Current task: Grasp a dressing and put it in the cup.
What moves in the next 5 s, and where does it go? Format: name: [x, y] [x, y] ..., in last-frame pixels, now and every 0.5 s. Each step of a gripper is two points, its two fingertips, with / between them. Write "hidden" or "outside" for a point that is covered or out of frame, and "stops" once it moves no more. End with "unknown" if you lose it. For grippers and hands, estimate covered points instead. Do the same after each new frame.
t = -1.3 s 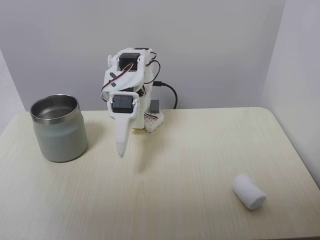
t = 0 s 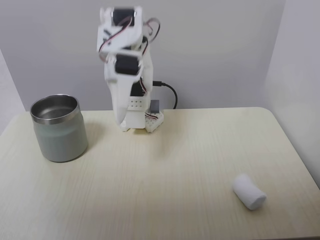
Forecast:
white gauze roll: [249, 191] [249, 191] [249, 191] [249, 192] [249, 194] [252, 190] [257, 143] [176, 71] [108, 68] [39, 65] [49, 81]
white robot gripper: [119, 125]/[121, 119] [174, 145]/[163, 142] [229, 166]/[205, 166] [261, 185]/[232, 186] [260, 197]/[236, 197] [260, 192]/[244, 193] [269, 143]/[249, 148] [190, 83]/[167, 75] [112, 79]/[106, 70] [33, 75]/[44, 65] [39, 95]/[51, 85]

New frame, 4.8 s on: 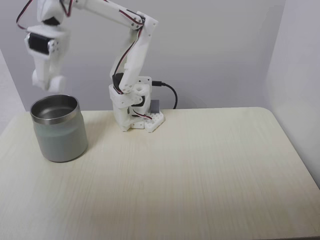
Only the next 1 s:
white robot gripper: [45, 91]/[52, 82] [30, 101]/[50, 91] [25, 101]/[47, 93]

